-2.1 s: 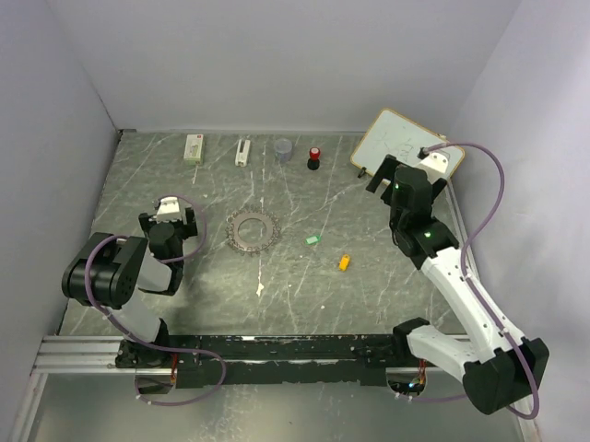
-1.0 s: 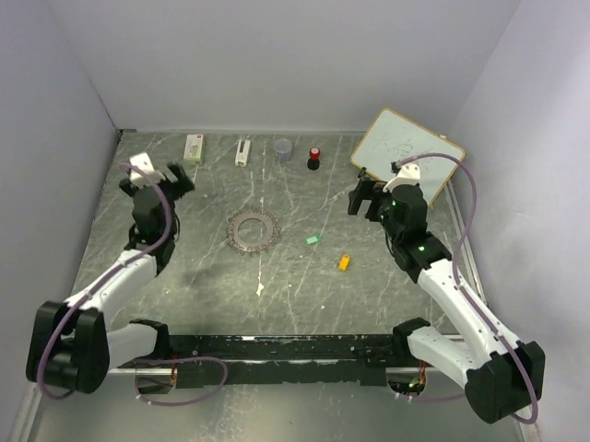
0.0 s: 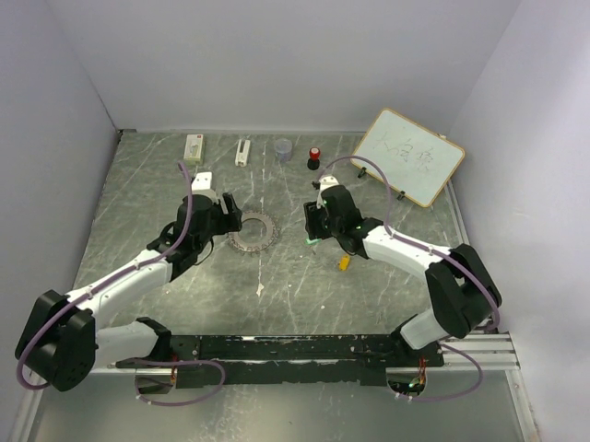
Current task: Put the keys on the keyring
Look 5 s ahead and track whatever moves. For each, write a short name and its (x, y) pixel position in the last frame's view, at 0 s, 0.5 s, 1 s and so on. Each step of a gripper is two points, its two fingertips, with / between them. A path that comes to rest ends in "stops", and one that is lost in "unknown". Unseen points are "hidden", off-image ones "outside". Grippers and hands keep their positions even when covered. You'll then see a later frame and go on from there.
robot's left gripper: (216, 213)/(240, 211) (217, 218)/(245, 218) (214, 223)/(241, 223) (209, 228)/(236, 227) (207, 229)/(234, 229) (206, 230)/(233, 229) (206, 230)/(233, 229) (206, 230)/(233, 229) (206, 230)/(233, 229) (215, 232)/(241, 235) (234, 225)/(256, 234)
robot's right gripper: (306, 227)/(321, 223) (303, 226)/(318, 221) (272, 233)/(279, 229) (259, 238)/(265, 234) (257, 242)/(266, 236) (258, 244)/(267, 238) (260, 245)/(267, 240) (262, 251)/(266, 249) (263, 229)/(264, 229) stops

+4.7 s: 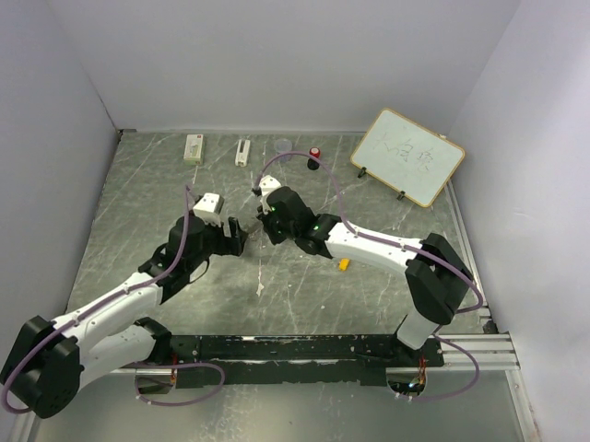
metal disc with small keyrings: (259, 227) (261, 230) (263, 232) (264, 235) (264, 234) (263, 230) (267, 229) (276, 237) (269, 228) (264, 225) (262, 227)
robot's left gripper: (222, 228)/(246, 233) (240, 227)/(260, 236) (251, 225)/(269, 235) (264, 231)/(264, 231) (258, 226)/(258, 226) (255, 222)/(255, 222) (264, 231)/(264, 231) (270, 239)/(270, 239) (271, 239)/(271, 239) (259, 228)/(259, 228) (256, 231)/(256, 231)
robot's right gripper: (264, 229)/(266, 228) (264, 226)/(266, 226) (263, 225)/(265, 224) (264, 222)/(265, 222) (266, 218)/(282, 208) (282, 211)/(301, 202) (296, 210)/(315, 204) (311, 205)/(331, 200) (320, 203)/(339, 199) (312, 229)/(323, 226) (300, 241)/(311, 234)

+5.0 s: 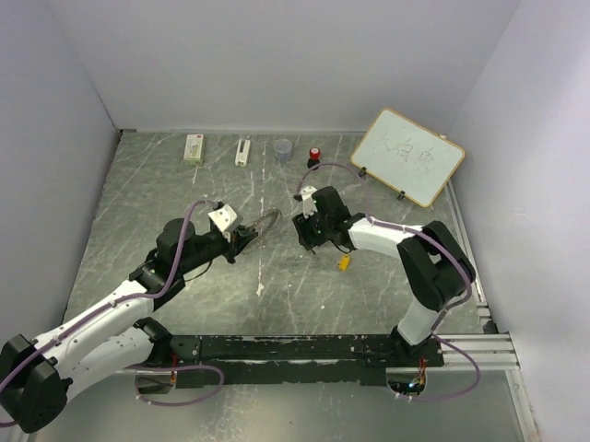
key with green tag: (313, 241) (313, 241) (309, 245) hidden hidden hidden hidden (309, 246) hidden hidden (307, 226)
robot's right gripper: (300, 241)/(311, 234) (297, 240)/(305, 235) (301, 237)/(303, 236) (298, 237)/(310, 231) (298, 248)/(309, 242) (300, 246)/(304, 243) (309, 237)/(310, 237) (302, 240)/(310, 235) (299, 246)/(307, 242) (302, 243)/(303, 243) (307, 217)/(308, 216)

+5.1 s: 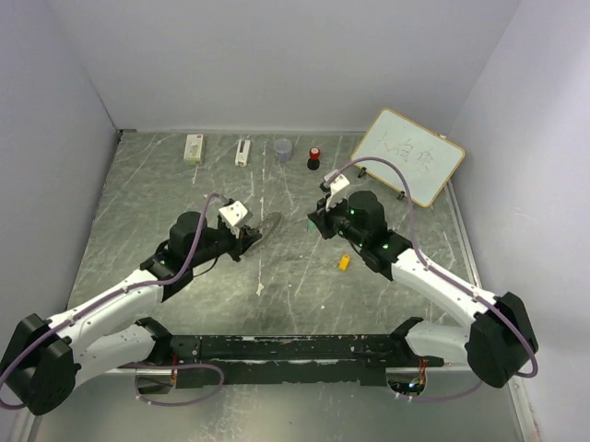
metal disc with small keyrings: (264, 232) (272, 229) (278, 230) (281, 230) stops
key with green tag: (311, 226) (304, 227) (299, 229) (297, 230) (294, 232) stops
robot's left gripper: (260, 234)/(260, 234) (268, 228)/(268, 228) (273, 232)/(273, 232) (275, 231)/(275, 231) (278, 232)/(278, 232) stops
robot's right gripper: (308, 215)/(309, 214) (302, 216)/(303, 215) (298, 221)/(299, 220) (295, 222)/(295, 220) (292, 223)/(293, 221) (291, 222)/(291, 221) (290, 224)/(290, 223) stops

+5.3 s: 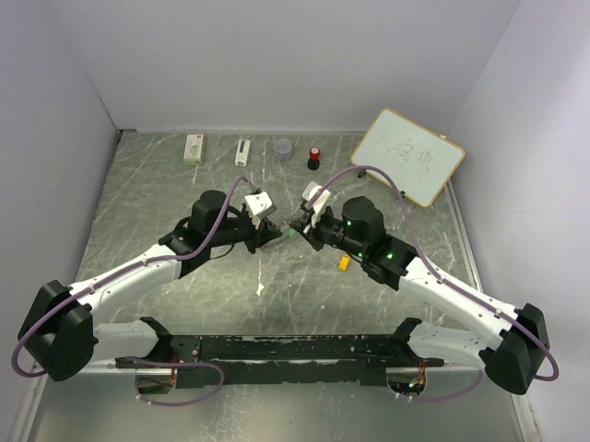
metal disc with small keyrings: (284, 232) (283, 232) (284, 233) (293, 241) (298, 239) (293, 241) (289, 242) (294, 245) (291, 247) (292, 244) (296, 243)
robot's left gripper: (281, 232)/(281, 232) (273, 224)/(279, 234) (254, 210)/(265, 221) (266, 212)/(275, 225) (274, 219)/(281, 234) (276, 218)/(283, 233) (279, 220)/(285, 234) (285, 227)/(287, 233) (290, 230)/(290, 232) (293, 229)/(293, 229) (291, 227)/(291, 227)

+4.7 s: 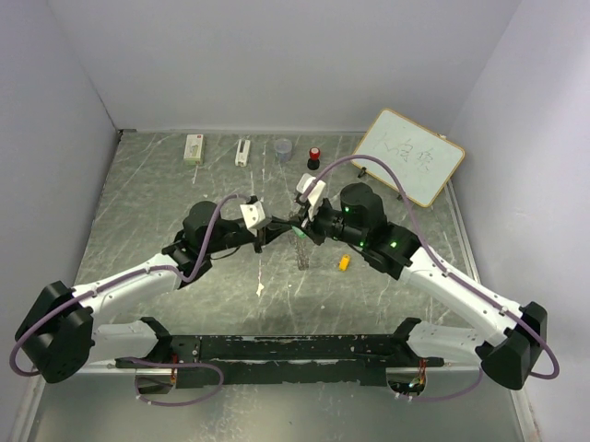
metal disc with small keyrings: (300, 241) (293, 245) (300, 245) (290, 247) (285, 241) (290, 236) (292, 236) (294, 236) stops
robot's right gripper: (288, 221)/(289, 220) (286, 223)/(287, 222) (298, 220)/(299, 218) (295, 220)/(296, 219) (297, 212)/(298, 211) stops

